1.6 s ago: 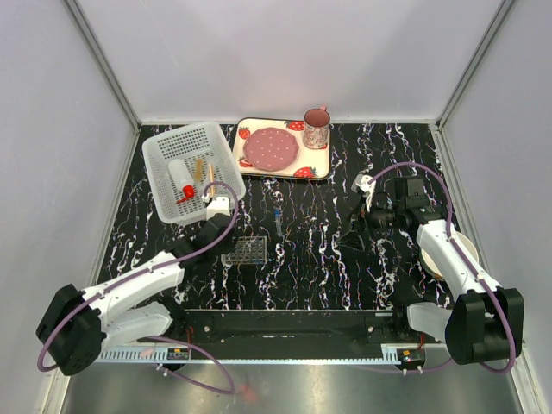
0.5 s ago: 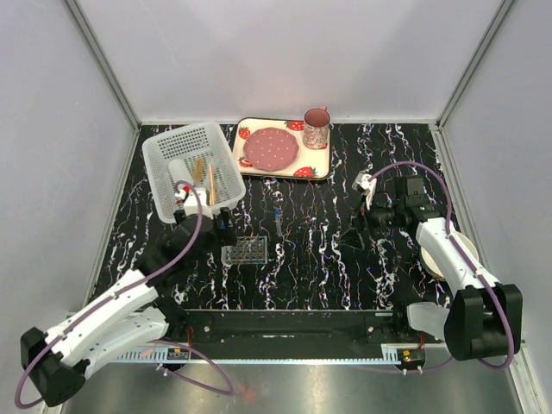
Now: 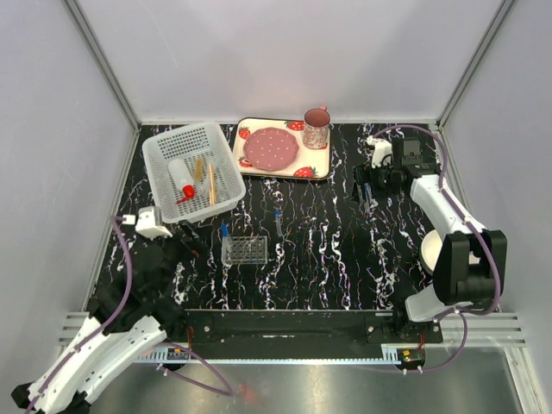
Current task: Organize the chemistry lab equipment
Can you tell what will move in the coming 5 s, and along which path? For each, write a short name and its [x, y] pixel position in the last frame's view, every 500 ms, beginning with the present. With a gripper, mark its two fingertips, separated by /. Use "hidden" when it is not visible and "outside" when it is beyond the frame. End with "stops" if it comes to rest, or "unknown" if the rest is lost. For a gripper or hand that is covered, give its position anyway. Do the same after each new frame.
blue-capped test tube: [369, 193] [369, 193] [369, 193] [369, 193] [370, 192] [372, 191] [372, 189] [373, 176] [361, 185] [337, 200] [332, 202]
robot's left gripper: [184, 230]/[211, 225] [182, 235]/[209, 230] [184, 236]/[211, 231] [185, 236]/[211, 231] [187, 237]/[214, 233] [204, 234]/[228, 233] [219, 232]/[241, 233] [228, 230]/[249, 231] [243, 224]/[262, 226] [258, 224]/[276, 226] [268, 223]/[286, 224]
robot's right gripper: [352, 199]/[374, 194] [376, 190]/[385, 189] [372, 196]/[380, 195] [370, 198]/[378, 197] [375, 198]/[379, 198] [376, 199]/[377, 198] [373, 199]/[374, 199] [375, 188]/[377, 188] [363, 197]/[365, 197] [343, 213]/[344, 212] [339, 216]/[340, 215]

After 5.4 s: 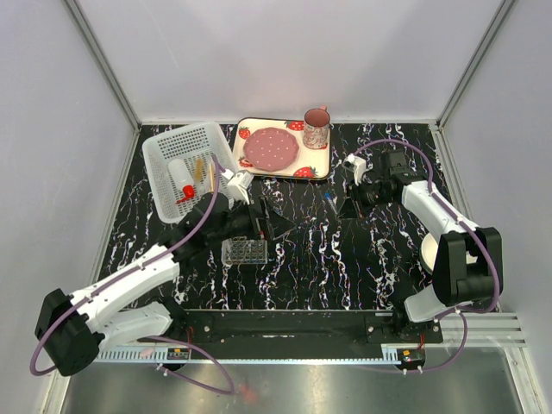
blue-capped test tube: [331, 204] [329, 205] [329, 205] [328, 206] [328, 207] [327, 210] [324, 215] [306, 226] [244, 242] [224, 249] [224, 251]
robot's left gripper: [276, 222]/[295, 224] [287, 218]/[306, 221] [292, 215]/[311, 217] [303, 210]/[322, 207] [314, 206]/[329, 203] [321, 208]/[328, 207] [326, 210]/[327, 209] [306, 214]/[307, 214] [246, 234]/[247, 234] [221, 232]/[223, 232] [221, 235]/[223, 235]
robot's right gripper: [337, 217]/[338, 217] [336, 218]/[337, 217] [335, 218]/[336, 218] [333, 220]/[334, 219] [333, 222]/[333, 221] [332, 225]/[332, 224] [331, 227]/[332, 226] [331, 238]/[336, 223] [335, 238]/[341, 222] stops

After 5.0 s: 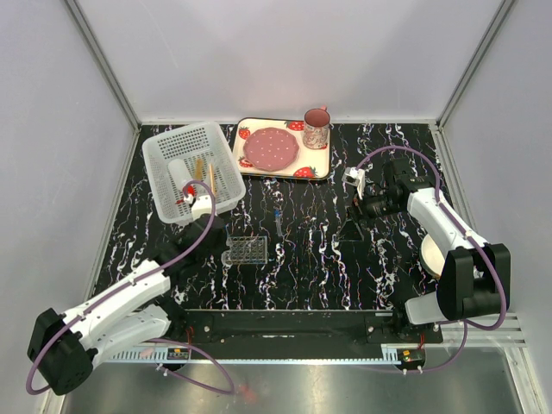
robot's left gripper: [221, 235]/[223, 235] [222, 236]/[223, 236] [221, 238]/[223, 238] [223, 241]/[224, 241] [224, 241]/[226, 241] [223, 241]/[225, 240] [224, 241]/[225, 241] [224, 240]/[225, 240] [223, 240]/[226, 240] [217, 244]/[225, 243] [210, 242]/[226, 240]

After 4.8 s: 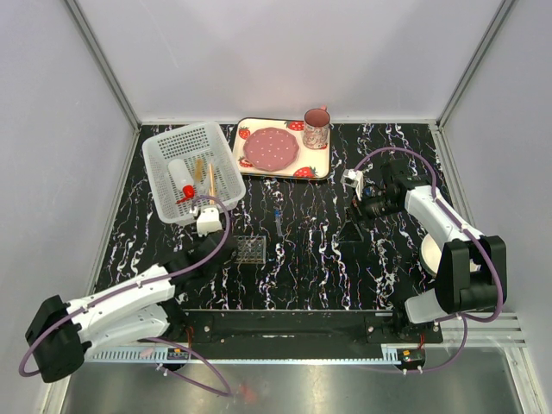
blue-capped test tube: [366, 201] [366, 201] [366, 201] [366, 201] hidden [366, 201] [366, 201] [358, 201] [343, 202] [333, 210] [329, 216]
robot's left gripper: [214, 242]/[225, 241] [202, 238]/[224, 231] [210, 240]/[224, 237] [214, 241]/[225, 240] [203, 230]/[228, 227] [192, 224]/[220, 220] [190, 231]/[218, 227] [194, 230]/[220, 225] [252, 224]/[266, 218] [298, 214]/[310, 205] [317, 209]/[325, 203]
robot's right gripper: [336, 239]/[343, 223] [336, 239]/[343, 223] [336, 239]/[343, 223] [336, 240]/[343, 224] [340, 230]/[353, 217] [357, 195]/[381, 190] [365, 204]/[376, 202] [370, 205]/[372, 205] [347, 209]/[348, 208] [334, 215]/[335, 215] [329, 221]/[329, 220]

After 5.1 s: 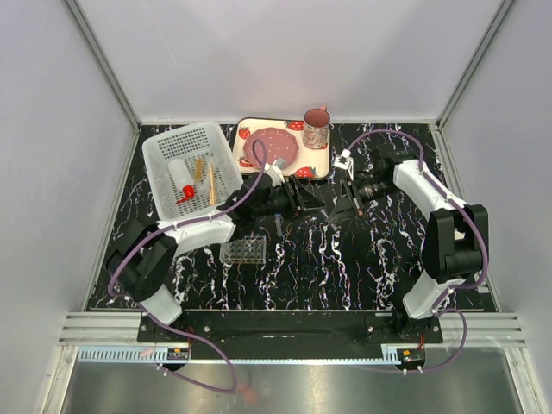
blue-capped test tube: [328, 217] [320, 227] [300, 236] [255, 245] [223, 251] stops
robot's left gripper: [318, 210]/[325, 204] [325, 211]/[326, 210] [299, 226]/[300, 226] [232, 240]/[233, 239] [216, 239]/[218, 238] stops

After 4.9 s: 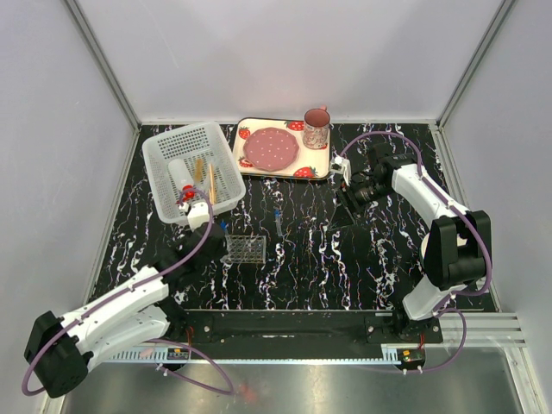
robot's left gripper: [218, 239]/[220, 239] [219, 242]/[221, 242] [220, 243]/[222, 243] [219, 243]/[221, 243] [219, 242]/[221, 242] [218, 242]/[220, 242] [213, 245]/[219, 244] [206, 241]/[224, 238] [203, 239]/[219, 235] [210, 245]/[221, 244] [215, 246]/[222, 246]

